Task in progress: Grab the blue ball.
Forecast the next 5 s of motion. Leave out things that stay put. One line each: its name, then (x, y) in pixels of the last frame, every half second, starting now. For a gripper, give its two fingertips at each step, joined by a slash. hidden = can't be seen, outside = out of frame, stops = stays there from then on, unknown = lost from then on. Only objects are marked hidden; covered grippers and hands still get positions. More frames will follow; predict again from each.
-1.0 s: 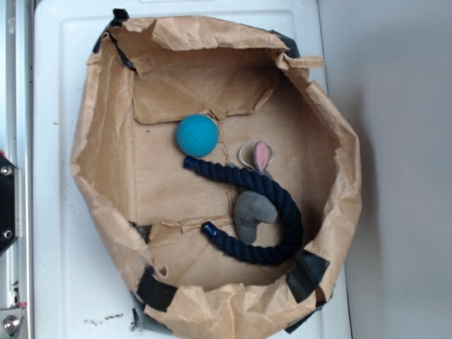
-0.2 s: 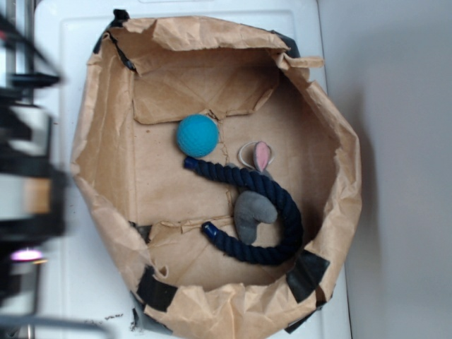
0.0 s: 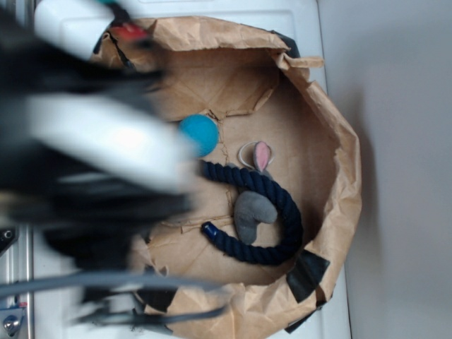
black robot gripper: (117, 237)/(117, 134) (156, 234)/(156, 131) (230, 222)/(233, 120) (207, 189)/(230, 102) (185, 155)/(227, 85) (183, 164)/(225, 95) (182, 169)/(223, 101) (186, 164)/(227, 99) (194, 154)/(232, 95) (201, 149)/(235, 95) (206, 150)/(234, 103)

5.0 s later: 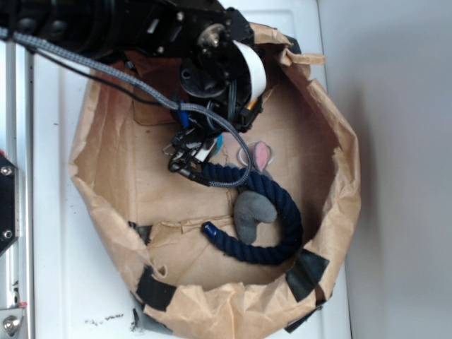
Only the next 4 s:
blue ball: (202, 137) (201, 136) (199, 136) (197, 136) (196, 136) (196, 136) (196, 136) (203, 136) (196, 130)
black robot gripper: (206, 150)/(234, 103) (204, 145)/(223, 114) (206, 141)/(220, 117) (214, 112)/(227, 88) (215, 121)/(232, 92) (195, 148)/(220, 99) (183, 168)/(216, 102) (191, 163)/(218, 108) (180, 157)/(210, 100)

